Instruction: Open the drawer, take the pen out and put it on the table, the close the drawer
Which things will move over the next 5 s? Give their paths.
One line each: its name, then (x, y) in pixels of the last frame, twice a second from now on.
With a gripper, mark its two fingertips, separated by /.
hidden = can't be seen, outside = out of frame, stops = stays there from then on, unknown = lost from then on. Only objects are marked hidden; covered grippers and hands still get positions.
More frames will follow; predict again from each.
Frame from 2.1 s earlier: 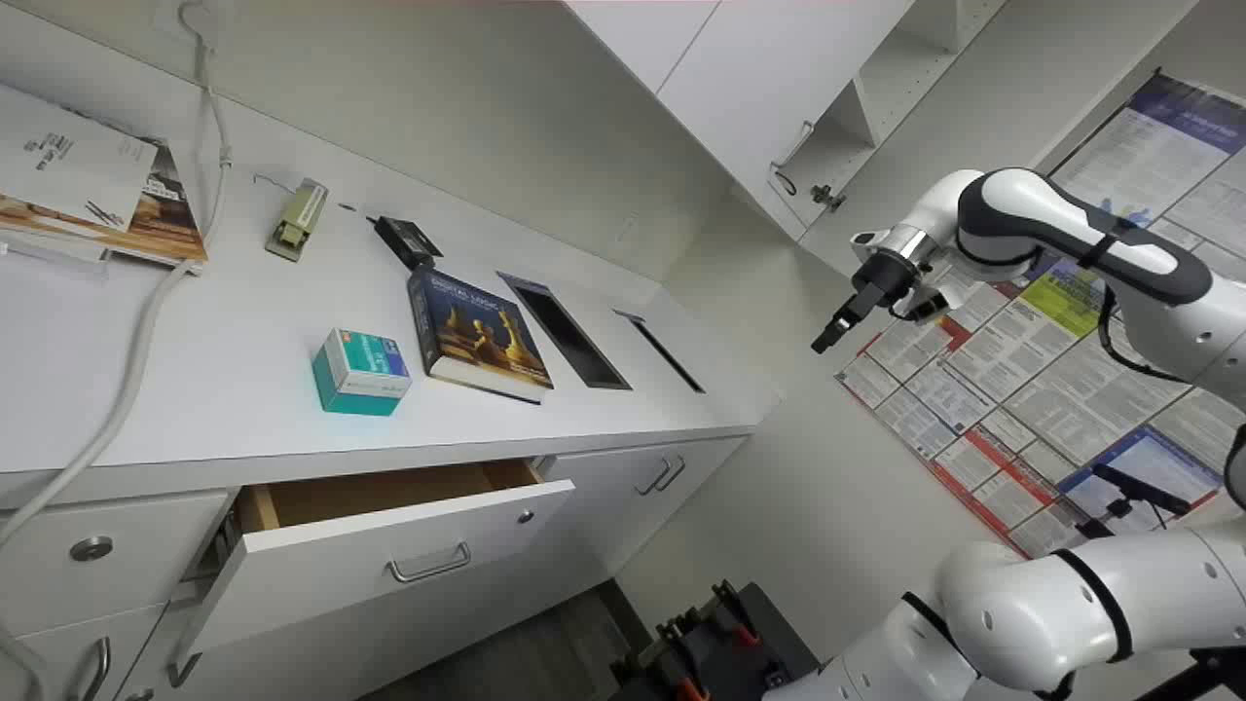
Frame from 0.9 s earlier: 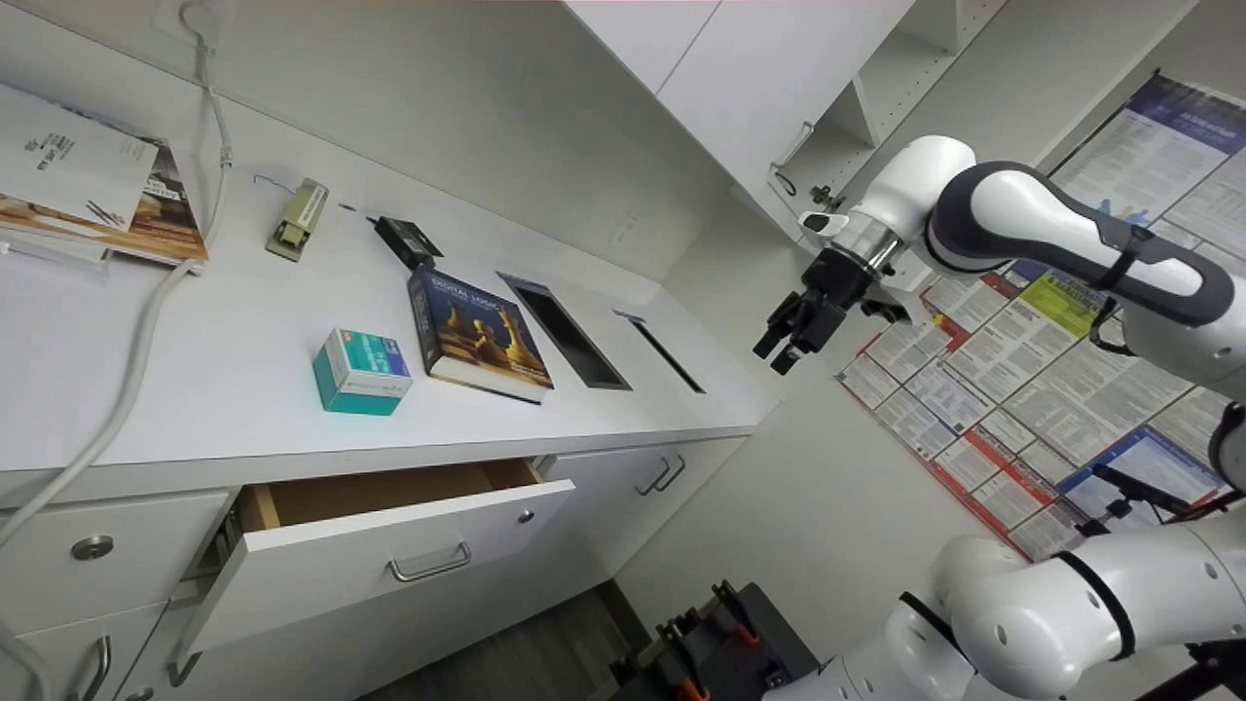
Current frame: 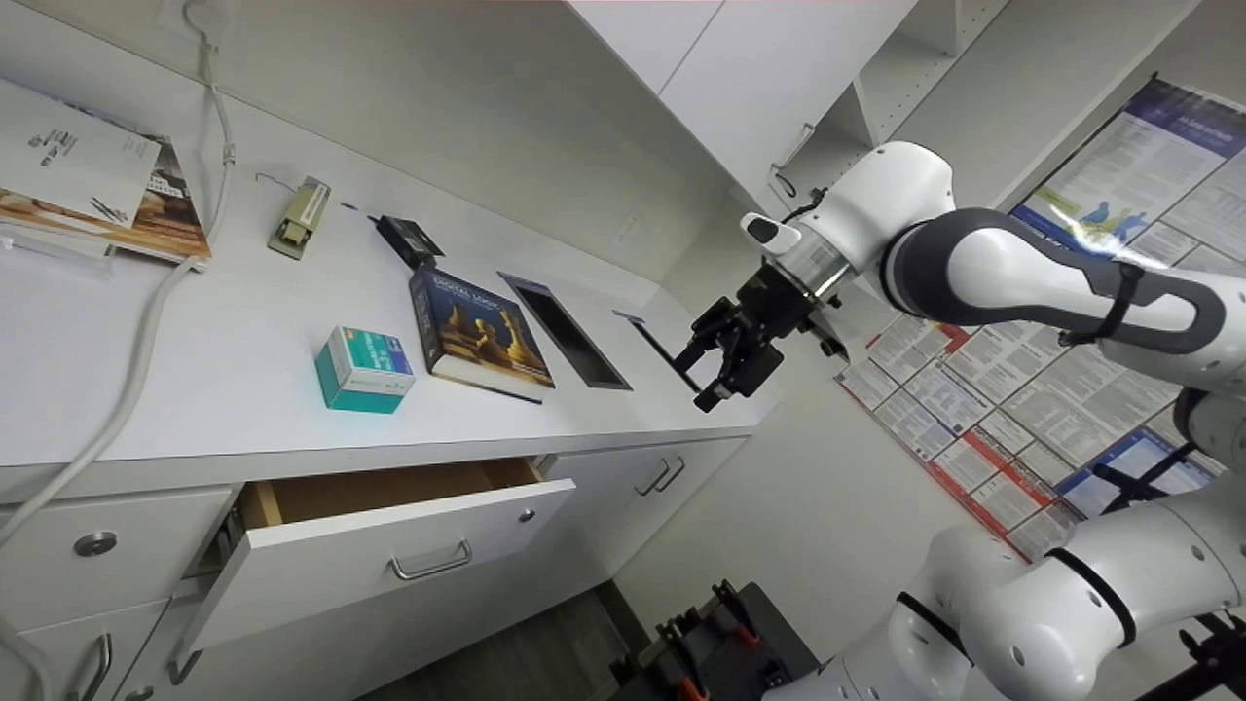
white-fronted wooden drawer: (378, 541) (378, 541) (378, 541) (378, 541) (378, 541) (381, 548) (387, 560) (394, 571) (401, 582) (410, 594) (428, 615)
dark red pen: hidden hidden hidden hidden hidden hidden (397, 475) (401, 485) (409, 502) (419, 524) (439, 567)
gripper: (677, 367)/(697, 405) (636, 368)/(656, 419) (553, 414)/(580, 475) (484, 452)/(514, 514) (445, 486)/(472, 548) (419, 510)/(439, 557) (415, 532)/(423, 549) (432, 571)/(442, 588) (435, 576)/(445, 592) (451, 616)/(461, 634) (480, 681)/outside

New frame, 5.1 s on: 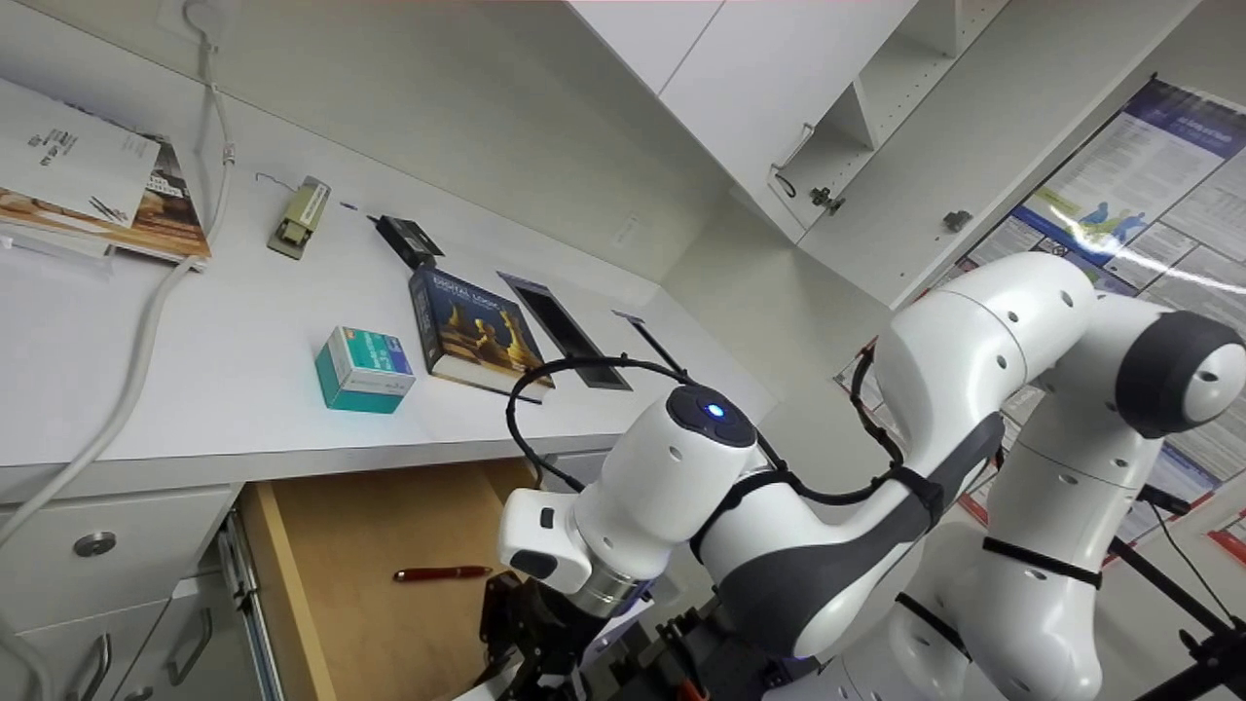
gripper: (482, 686)/outside (474, 699)/outside (456, 697)/outside (496, 622)/outside (540, 514)/(567, 584) (543, 507)/(570, 573) (511, 514)/(535, 578) (473, 522)/(495, 584) (438, 542)/(458, 606) (415, 566)/(428, 614) (411, 576)/(414, 589)

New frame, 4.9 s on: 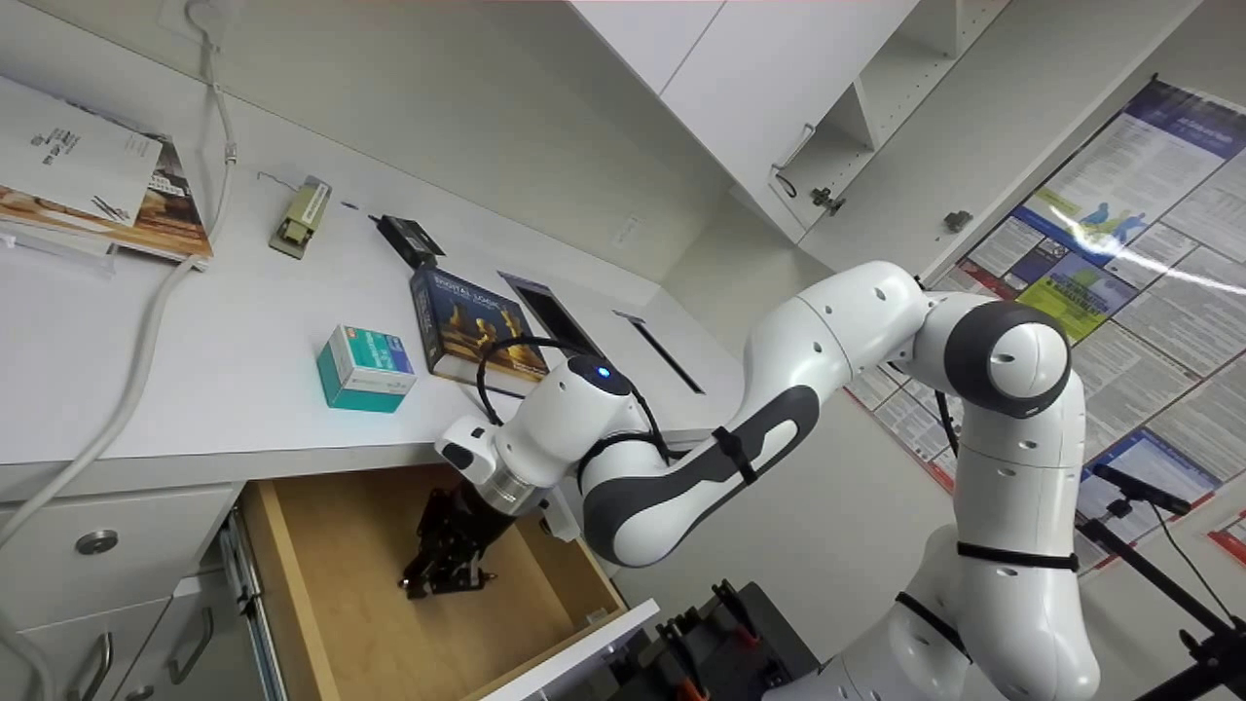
dark red pen: (448, 580) (448, 580) (490, 559) (557, 500) (625, 453) (625, 446) (650, 397) (672, 388) (669, 379) (660, 368) (649, 363)
gripper: (411, 573)/(416, 593) (412, 576)/(414, 588) (453, 553)/(455, 566) (523, 480)/(522, 492) (596, 425)/(593, 434) (596, 418)/(592, 425) (635, 363)/(629, 365) (670, 362)/(664, 361) (671, 357)/(665, 355) (676, 341)/(670, 337) (660, 359)/(655, 354)

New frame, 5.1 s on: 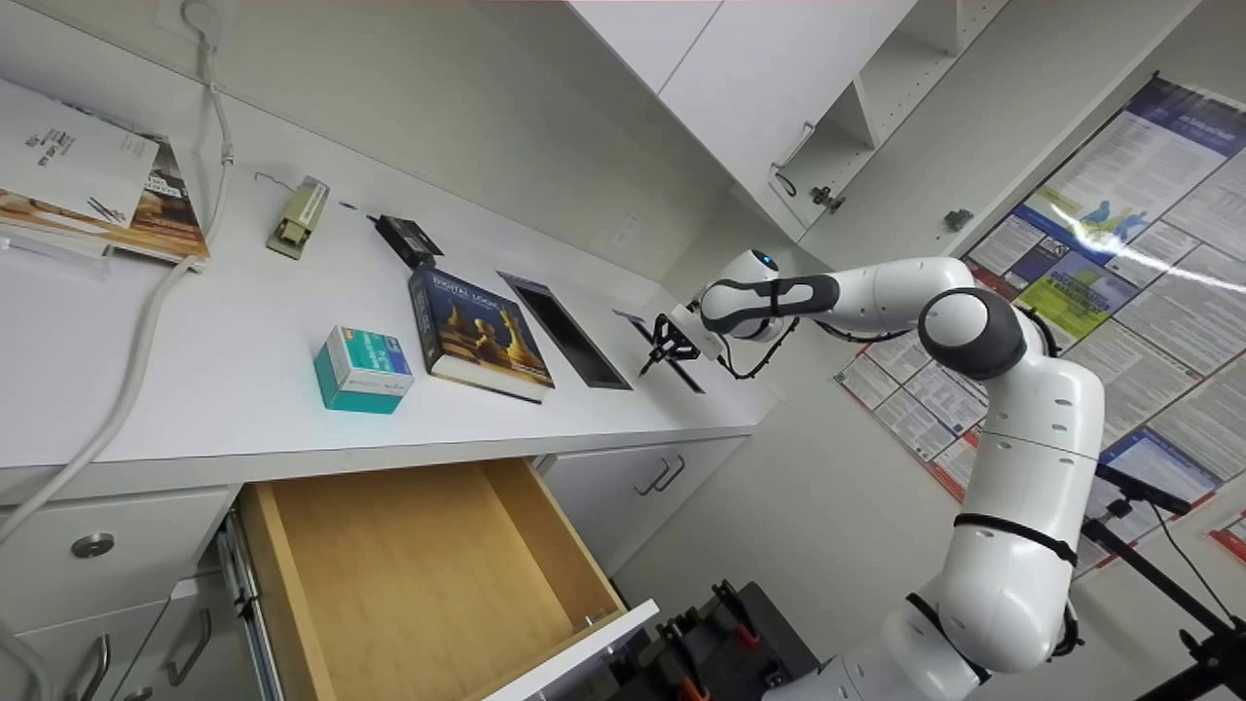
gripper: (658, 360)/(653, 355) (662, 366)/(652, 357) (673, 358)/(648, 335) (679, 352)/(649, 332) (659, 355)/(625, 347) (626, 367)/(597, 375) (624, 376)/(597, 390) (606, 388)/(584, 410) (563, 499)/(565, 567) (556, 545)/(570, 628) (563, 591)/(585, 691)

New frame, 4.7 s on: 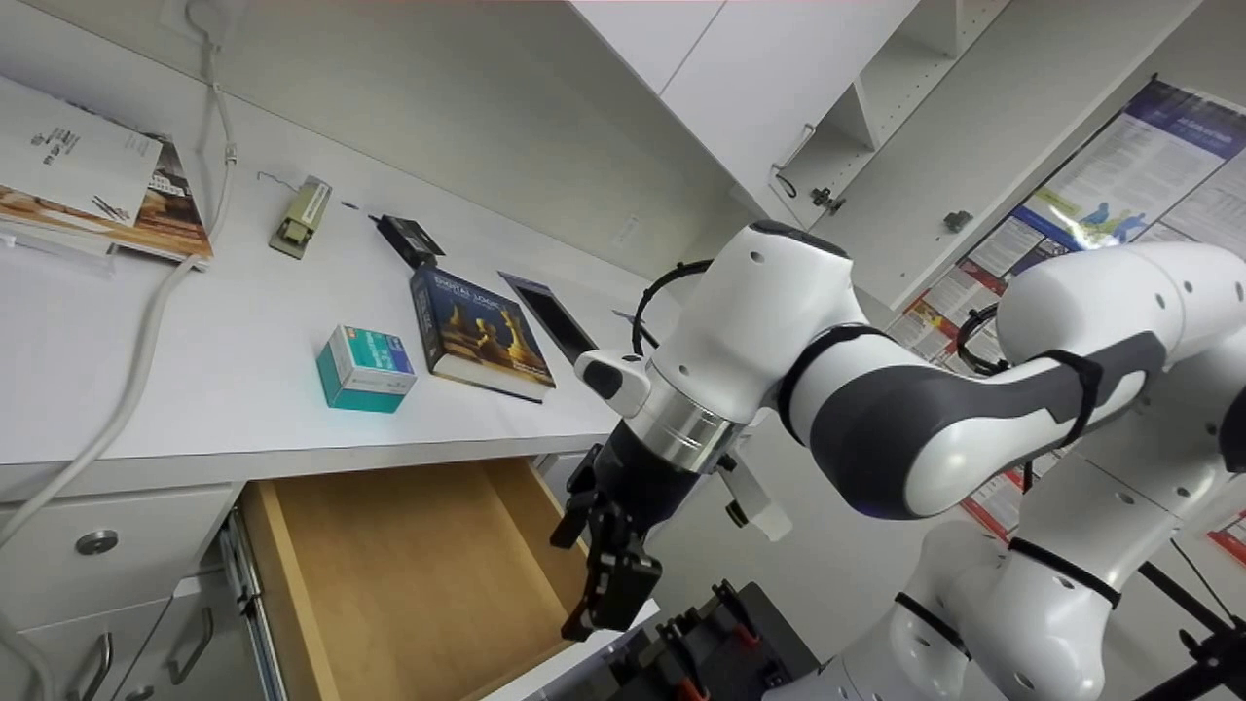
gripper: (556, 546)/(569, 630) (585, 669)/outside outside outside outside outside outside outside (480, 653)/(481, 653) outside outside

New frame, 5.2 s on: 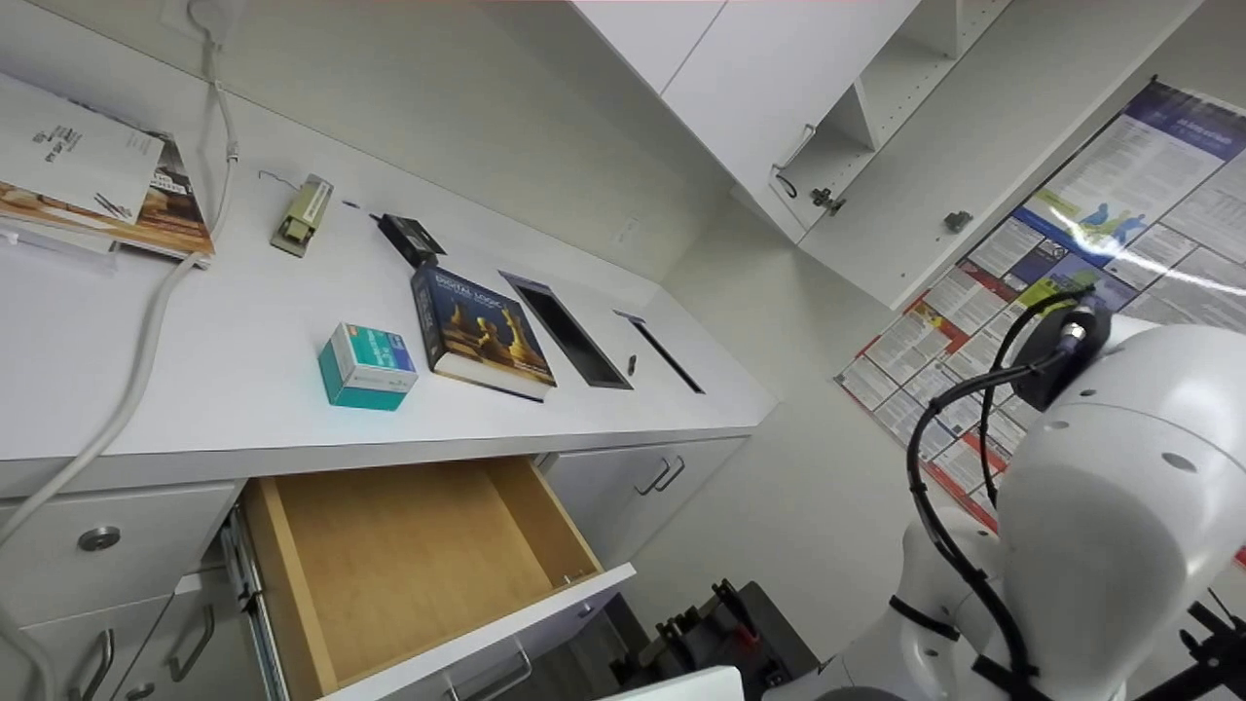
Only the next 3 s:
white-fronted wooden drawer: (419, 604) (418, 603) (411, 594) (389, 559) (380, 546) (371, 534) (364, 524)
gripper: outside (501, 686)/(502, 686) (465, 638)/(466, 638) (438, 570)/(439, 569) (442, 509)/(443, 509) (475, 552)/(476, 552) (587, 552)/(588, 552)

